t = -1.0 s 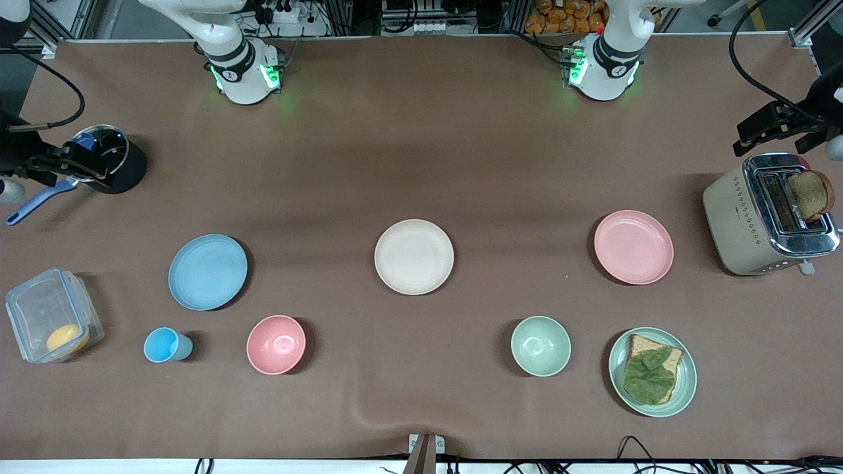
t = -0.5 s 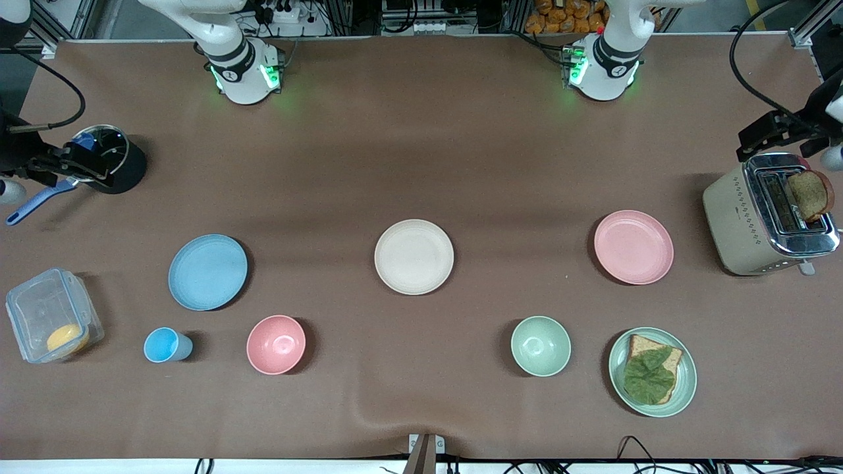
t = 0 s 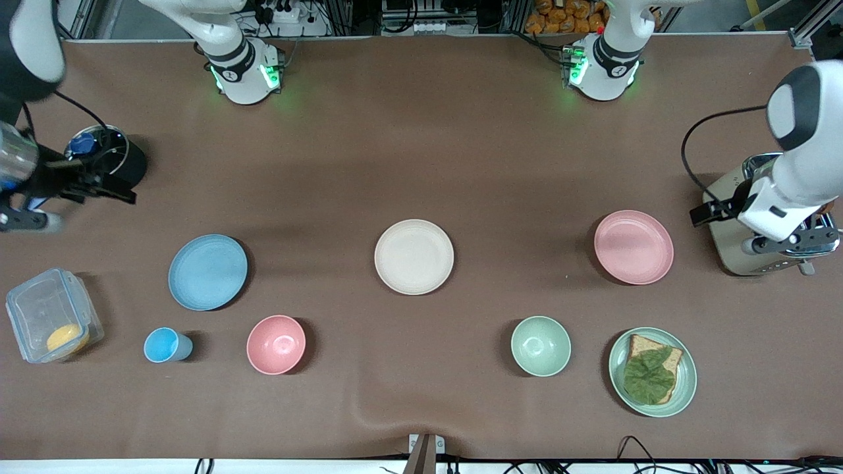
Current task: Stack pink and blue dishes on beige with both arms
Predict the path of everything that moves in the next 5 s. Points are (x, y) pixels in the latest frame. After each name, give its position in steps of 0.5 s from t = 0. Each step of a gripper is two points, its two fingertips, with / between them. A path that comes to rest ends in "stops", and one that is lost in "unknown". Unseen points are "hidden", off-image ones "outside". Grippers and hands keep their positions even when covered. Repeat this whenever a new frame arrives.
pink plate: (634, 248) (634, 248) (635, 252) (636, 255) (622, 257) (566, 253) (510, 248) (450, 249) (421, 253) (414, 256) (414, 257)
robot's left gripper: (697, 223)/(742, 215) (674, 246)/(710, 238) (664, 253)/(697, 245) (660, 255)/(684, 249) (669, 256)/(672, 255) (661, 252)/(663, 251) (569, 240)/(571, 240) (478, 237)/(480, 237) (456, 244)/(458, 244) (451, 248)/(453, 247) (449, 248)/(451, 248)
robot's right gripper: (86, 199)/(133, 199) (149, 233)/(187, 234) (160, 258)/(194, 260) (164, 260)/(197, 262) (165, 261)/(197, 262) (169, 265)/(199, 266) (181, 267)/(187, 268) (180, 270)/(183, 270) (171, 270)/(173, 270) (163, 263)/(165, 263) (164, 251)/(165, 251)

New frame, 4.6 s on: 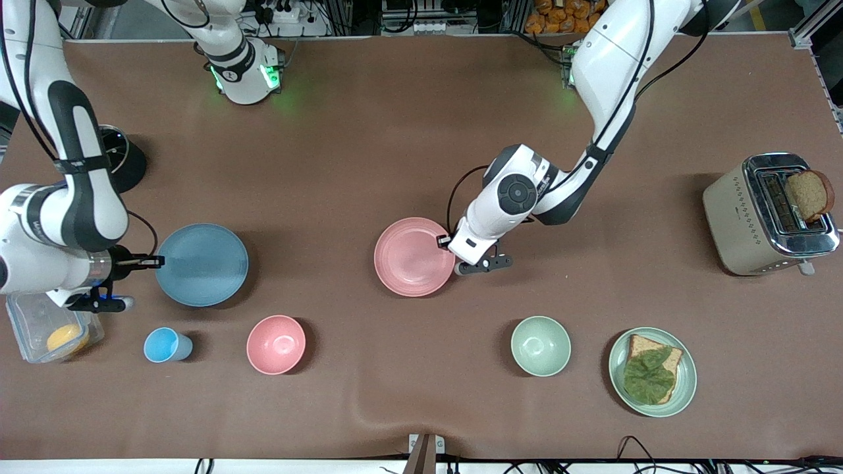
blue plate: (202, 265) (216, 257) (252, 252) (313, 251) (375, 259) (397, 258) (409, 256) stops
robot's left gripper: (450, 248)/(452, 248) (449, 248)/(451, 248) (441, 254)/(463, 251) (547, 290)/(585, 280) (668, 238)/(715, 223) (709, 213)/(764, 205) (701, 199)/(756, 192) (702, 191)/(757, 183) (701, 185)/(756, 177) stops
robot's right gripper: (160, 260)/(162, 260) (169, 250)/(170, 250) (200, 248)/(202, 248) (271, 244)/(273, 244) (340, 247)/(341, 247) (370, 240)/(372, 241) (374, 240)/(376, 240) (379, 239)/(381, 239) (371, 236)/(384, 241) (311, 251)/(343, 264) (226, 261)/(263, 265)

